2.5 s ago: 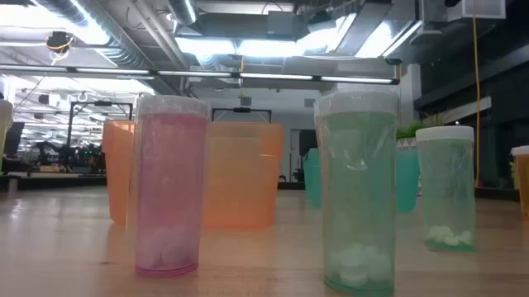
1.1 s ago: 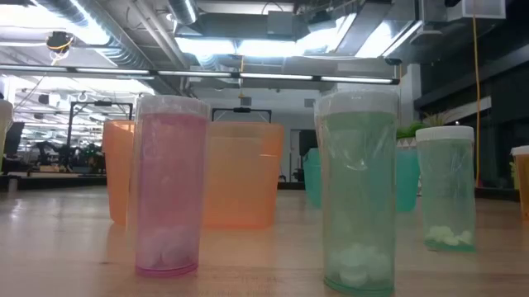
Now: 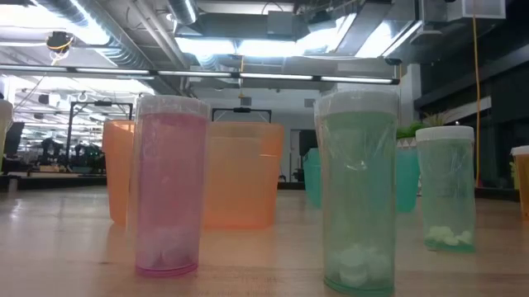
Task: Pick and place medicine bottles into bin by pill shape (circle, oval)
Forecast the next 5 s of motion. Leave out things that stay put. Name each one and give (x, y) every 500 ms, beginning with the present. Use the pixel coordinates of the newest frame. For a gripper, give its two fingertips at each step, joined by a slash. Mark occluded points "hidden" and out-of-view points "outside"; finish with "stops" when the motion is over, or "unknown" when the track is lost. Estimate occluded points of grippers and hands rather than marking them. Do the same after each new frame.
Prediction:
robot's right gripper: outside outside outside outside outside outside outside outside/(439, 5) outside/(444, 19) stops

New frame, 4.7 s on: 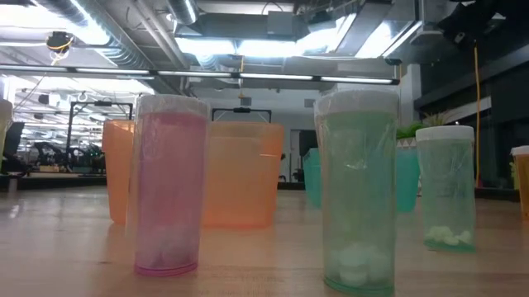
robot's left gripper: outside outside outside (78, 7)/outside outside (3, 47)/outside (41, 50)/outside (42, 50)/outside (42, 50)/outside (54, 50)/outside (55, 50)/outside
robot's right gripper: outside/(444, 19) outside/(444, 19) outside/(444, 19) outside/(444, 19) outside/(447, 23) outside/(449, 26) outside outside outside outside outside

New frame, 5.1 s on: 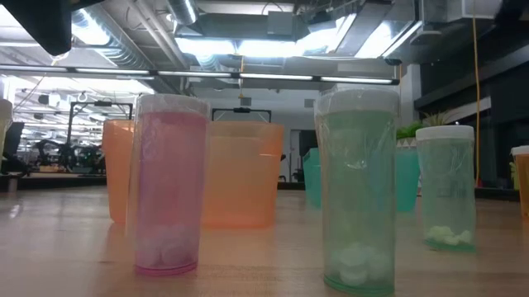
amber pill bottle with white cap: (526, 183) (526, 183) (526, 183) (526, 183) (526, 183) (526, 183) (527, 183) (526, 182) (510, 158) (372, 68) hidden
robot's left gripper: (55, 50)/outside (56, 50)/outside (56, 50)/outside (60, 50)/outside (66, 50)/outside (66, 50)/outside (66, 50)/outside (72, 50)/(1, 0) (74, 50)/(6, 2) stops
robot's right gripper: outside outside outside outside outside outside outside outside/(522, 163) outside/(489, 132) (374, 59)/(357, 64) (351, 143)/(340, 140)

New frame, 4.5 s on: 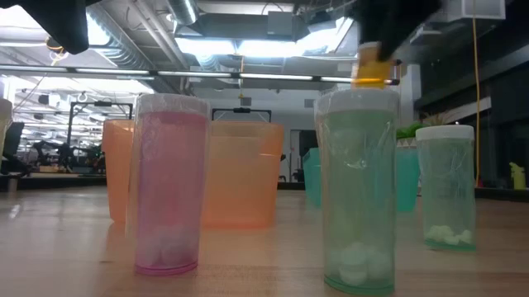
robot's left gripper: (76, 49)/(4, 2) (76, 49)/(5, 2) (76, 49)/(4, 2) (76, 49)/(4, 2) (76, 49)/(4, 1) (77, 48)/(6, 1) (96, 48)/(42, 9) stops
robot's right gripper: (374, 59)/(357, 64) (351, 143)/(340, 140) (349, 159)/(338, 156) (344, 133)/(333, 132) (445, 45)/(418, 66) outside outside outside outside outside outside

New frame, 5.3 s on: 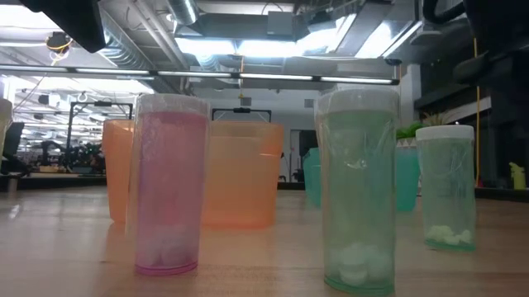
amber pill bottle with white cap: hidden hidden hidden (451, 51) (350, 107) hidden (326, 144) (323, 163) hidden hidden hidden
robot's right gripper: outside outside outside (467, 31)/(421, 42) (359, 100)/(338, 101) (342, 127)/(326, 128) (329, 136)/(316, 137) (327, 154)/(318, 154) (327, 154)/(317, 154) (333, 111)/(323, 117) (452, 65)/(419, 79)

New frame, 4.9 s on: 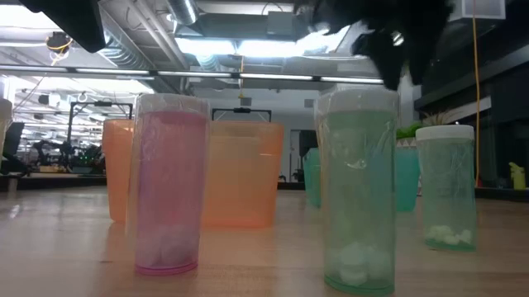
robot's left gripper: (96, 48)/(43, 9) (96, 48)/(43, 9) (138, 62)/(114, 37) (174, 78)/(168, 62) (180, 86)/(178, 71) (176, 83)/(172, 67) stops
robot's right gripper: (425, 78)/(400, 90) outside/(498, 33) outside outside outside outside outside outside outside outside outside

